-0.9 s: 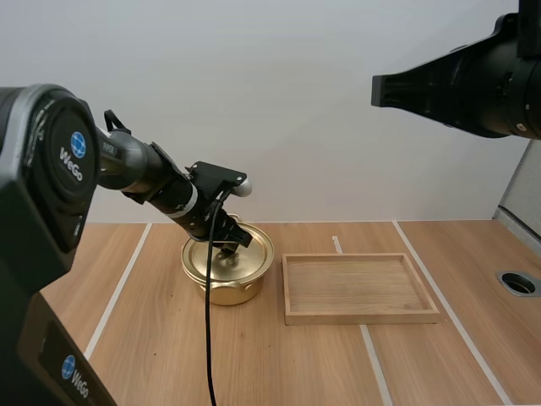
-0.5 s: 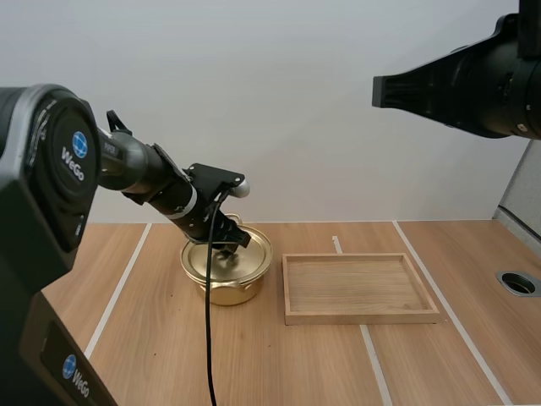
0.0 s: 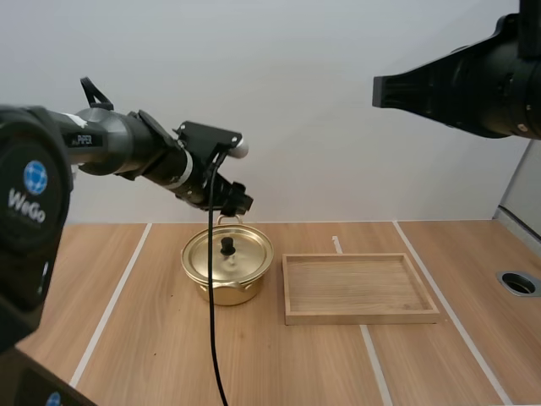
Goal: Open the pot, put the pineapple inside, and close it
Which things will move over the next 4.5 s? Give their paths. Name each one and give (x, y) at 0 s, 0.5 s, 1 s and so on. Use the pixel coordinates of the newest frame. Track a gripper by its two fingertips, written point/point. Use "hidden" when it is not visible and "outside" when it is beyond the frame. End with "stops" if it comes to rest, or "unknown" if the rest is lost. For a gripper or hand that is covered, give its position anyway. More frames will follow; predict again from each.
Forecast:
robot's left gripper: (215, 200)/(247, 211) (156, 54)/(209, 73) outside (108, 98)/(109, 98) (162, 258)/(162, 258) (163, 286)/(163, 286) (158, 289)/(158, 289) stops
robot's right gripper: (435, 86)/(435, 86) (434, 87)/(434, 87) (434, 87)/(434, 87) (434, 87)/(434, 87) (434, 87)/(434, 87) (434, 87)/(434, 87) (434, 87)/(434, 87) (439, 86)/(439, 86) (404, 242)/(404, 242) (381, 306)/(381, 306)

